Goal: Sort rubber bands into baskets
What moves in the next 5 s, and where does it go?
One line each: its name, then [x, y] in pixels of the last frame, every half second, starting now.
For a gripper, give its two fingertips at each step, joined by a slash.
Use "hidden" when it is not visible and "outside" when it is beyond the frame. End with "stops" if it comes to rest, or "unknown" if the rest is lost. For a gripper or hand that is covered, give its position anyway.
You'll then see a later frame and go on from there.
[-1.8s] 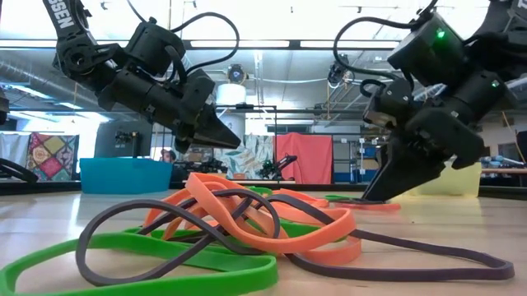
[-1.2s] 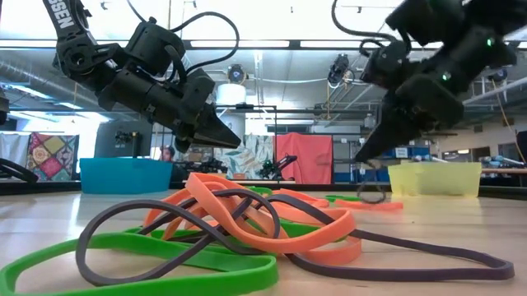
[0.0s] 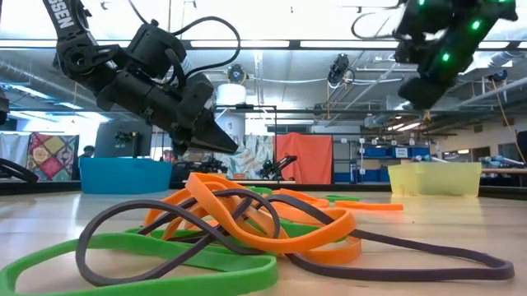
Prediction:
dark purple rubber band: [417, 136] [423, 163] hidden hidden hidden hidden hidden hidden hidden hidden hidden
dark purple rubber band: hidden hidden hidden hidden hidden hidden hidden hidden hidden [232, 140] [249, 126]
robot's left gripper: [235, 151]/[237, 149] [234, 152]/[236, 150] [221, 170]/[222, 166] [123, 175]/[123, 175] outside outside outside outside [67, 149]/[67, 149] [232, 118]/[232, 118] [273, 86]/[273, 85]
robot's right gripper: [418, 110]/[418, 110] [421, 132]/[426, 127] [370, 123]/[375, 124] [352, 123]/[357, 124] [314, 135]/[318, 133] [298, 111]/[301, 108] [297, 115]/[301, 111] [297, 114]/[300, 111] [294, 83]/[289, 88] [300, 72]/[290, 81] [289, 92]/[285, 97]

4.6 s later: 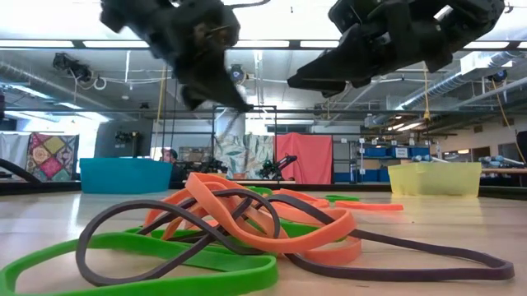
dark purple rubber band: [232, 140] [254, 122] [275, 105] [293, 91] [296, 92] [311, 150] [381, 155] hidden hidden hidden hidden
robot's left gripper: [250, 106]/[250, 106] [276, 81]/[276, 81] [286, 64]/[286, 64] [291, 51]/[291, 51] [291, 50]/[291, 50] [275, 89]/[277, 85] [247, 129]/[248, 123] [225, 155]/[227, 150] [218, 169]/[220, 165] [214, 179]/[217, 175] [175, 165]/[169, 154]
robot's right gripper: [297, 76]/[288, 85] [289, 93]/[285, 98] [285, 79]/[281, 85] [280, 74]/[280, 77] [278, 64]/[278, 64] [310, 124]/[310, 124] [375, 122]/[375, 121] [408, 138]/[409, 136] [410, 154]/[418, 149] [398, 154]/[406, 154] [351, 127]/[350, 135]

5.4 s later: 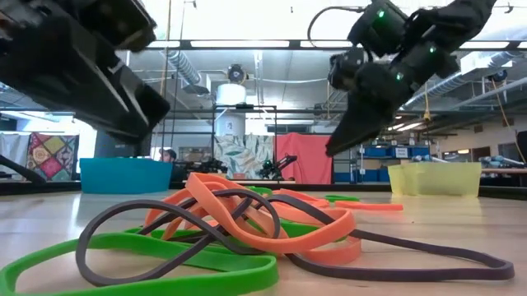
dark purple rubber band: [176, 235] [176, 235] [176, 236] [176, 237] [192, 205] [168, 199] [114, 215] [85, 225] [85, 225] [92, 224] [114, 197]
dark purple rubber band: [349, 241] [349, 241] [349, 241] [349, 242] [343, 238] [339, 240] [339, 247] stops
orange rubber band: [249, 214] [249, 214] [249, 215] [250, 216] [234, 176] [195, 175] [144, 207] [118, 216] [120, 216] [119, 216] [108, 208]
orange rubber band: [290, 233] [290, 233] [290, 233] [290, 233] [286, 228] [282, 227] [278, 229] stops
robot's left gripper: [139, 127]/[121, 116] [157, 135]/[135, 125] [195, 233]/[170, 235] [185, 242]/[183, 242] [186, 166]/[186, 166] [175, 108]/[174, 108] [127, 172]/[112, 167] [100, 201]/[75, 196] [113, 248]/[94, 254] [110, 244]/[110, 244] [131, 149]/[131, 149]
robot's right gripper: [328, 151]/[327, 158] [321, 156]/[321, 163] [325, 138]/[322, 147] [331, 136]/[326, 146] [330, 135]/[326, 146] [305, 79]/[297, 101] [303, 83]/[297, 103] [302, 83]/[296, 103] [303, 85]/[296, 104] [297, 90]/[294, 106] [296, 91]/[294, 107]

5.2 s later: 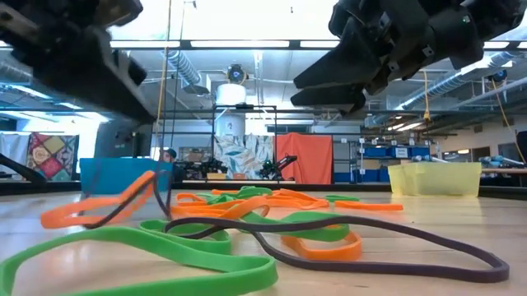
dark purple rubber band: [126, 179] [194, 159] [213, 143] [233, 124] [277, 96] [321, 67] [337, 86] [346, 115] [376, 135] [405, 149] [424, 160]
orange rubber band: [100, 203] [149, 199] [171, 200] [198, 191] [251, 151] [304, 112] [325, 139] [338, 184] [343, 202] stops
robot's left gripper: [156, 119]/[156, 119] [223, 100]/[223, 100] [256, 66]/[256, 66] [261, 59]/[261, 58] [257, 70]/[256, 60] [245, 92]/[245, 84] [250, 85]/[251, 77] [242, 97]/[242, 89] [239, 101]/[240, 94] stops
robot's right gripper: [296, 83]/[292, 101] [296, 69]/[288, 89] [271, 64]/[267, 85] [248, 85]/[248, 94] [286, 69]/[286, 70] [326, 1]/[326, 2] [332, 38]/[331, 39] [325, 80]/[325, 81] [376, 105]/[376, 105] [402, 131]/[404, 130] [422, 143]/[430, 138]

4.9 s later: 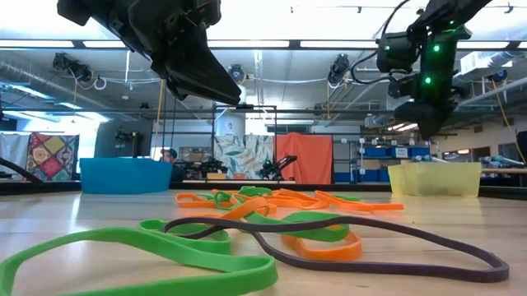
dark purple rubber band: [339, 248] [339, 248] [339, 248] [339, 248] [337, 240] [332, 220] [345, 177] [373, 127] [397, 128] [420, 132] hidden
orange rubber band: [277, 229] [277, 229] [277, 229] [277, 229] [279, 229] [286, 227] [292, 224] [297, 221] stops
green rubber band: [293, 225] [293, 225] [293, 225] [293, 225] [296, 226] [303, 228] [307, 224] [308, 219] stops
robot's left gripper: [238, 102]/[239, 96] [230, 112]/[230, 107] [238, 108]/[239, 102] [254, 148]/[258, 144] [257, 145]/[263, 137] [257, 127]/[259, 115] [258, 125]/[261, 114] [259, 124]/[262, 113] [258, 124]/[262, 114] [254, 131]/[257, 121] [248, 139]/[252, 130]
robot's right gripper: [427, 141]/[434, 136] [380, 137]/[384, 140] [367, 113]/[353, 128] [417, 186]/[375, 200] [395, 240]/[351, 244] [411, 206]/[409, 206] [370, 101]/[370, 101] [382, 81]/[382, 81] [408, 89]/[408, 89] [423, 104]/[423, 103] [426, 127]/[433, 123]

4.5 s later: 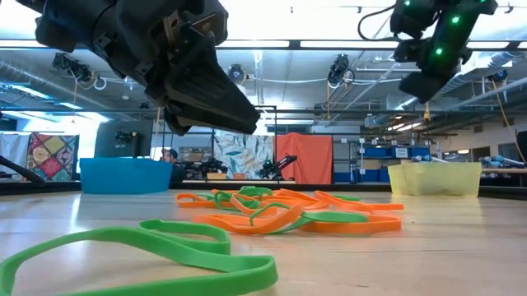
green rubber band: [342, 199] [342, 199] [342, 199] [342, 199] [343, 199] [354, 192] [366, 183] hidden hidden hidden hidden
robot's left gripper: [254, 131]/[257, 121] [248, 139]/[252, 130] [248, 139]/[252, 130] [249, 138]/[253, 130] [247, 140]/[252, 133] [244, 144]/[250, 137] [250, 147]/[254, 141] [261, 155]/[267, 153] stops
robot's right gripper: [423, 104]/[423, 103] [426, 127]/[433, 123] [399, 140]/[402, 143] [363, 149]/[363, 155] [345, 191]/[346, 192] [340, 205]/[341, 205] [354, 187]/[354, 187] [444, 120]/[444, 120] outside outside [522, 87]/[510, 101]

